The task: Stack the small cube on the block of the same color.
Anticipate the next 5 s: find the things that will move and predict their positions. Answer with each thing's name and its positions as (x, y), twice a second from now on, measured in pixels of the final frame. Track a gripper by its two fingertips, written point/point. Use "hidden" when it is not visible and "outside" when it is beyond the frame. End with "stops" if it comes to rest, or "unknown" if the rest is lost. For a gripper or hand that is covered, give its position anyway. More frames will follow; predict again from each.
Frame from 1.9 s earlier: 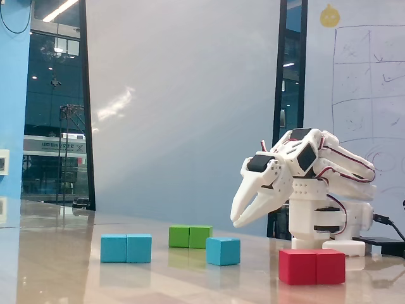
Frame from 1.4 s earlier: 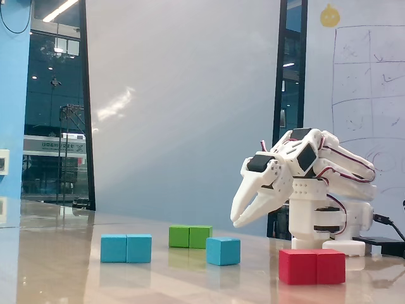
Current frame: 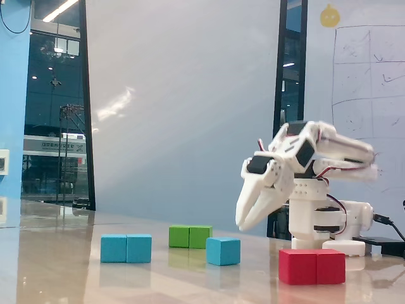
gripper: (241, 229)/(241, 228) (211, 161)/(211, 161) (239, 191)/(239, 191) (253, 215)/(253, 215) (245, 221)/(211, 218) (239, 234)/(199, 233) (235, 244)/(196, 245) (237, 243)/(199, 245) (238, 251)/(201, 253) (238, 253)/(207, 255) (231, 255)/(214, 255)

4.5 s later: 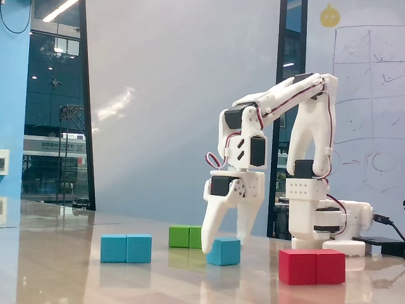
blue cube: (223, 251) (221, 251) (221, 251) (213, 217) (175, 193) (151, 207) (139, 214) (137, 219) (137, 223) stops
gripper: (238, 253)/(207, 255) (231, 255)/(214, 255) (231, 255)/(214, 255) (231, 230)/(214, 229) (186, 195)/(167, 191) (157, 209)/(138, 206) (148, 219)/(129, 215) (148, 227)/(129, 224) (148, 230)/(129, 228) (149, 232)/(112, 228) (149, 229)/(100, 224)

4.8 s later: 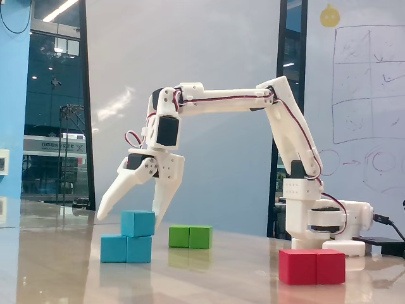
gripper: (150, 229)/(101, 225) (145, 227)/(95, 221) (142, 223)/(94, 217) (191, 199)/(146, 189) (240, 218)/(206, 194) (243, 233)/(239, 229) (243, 229)/(243, 229) stops

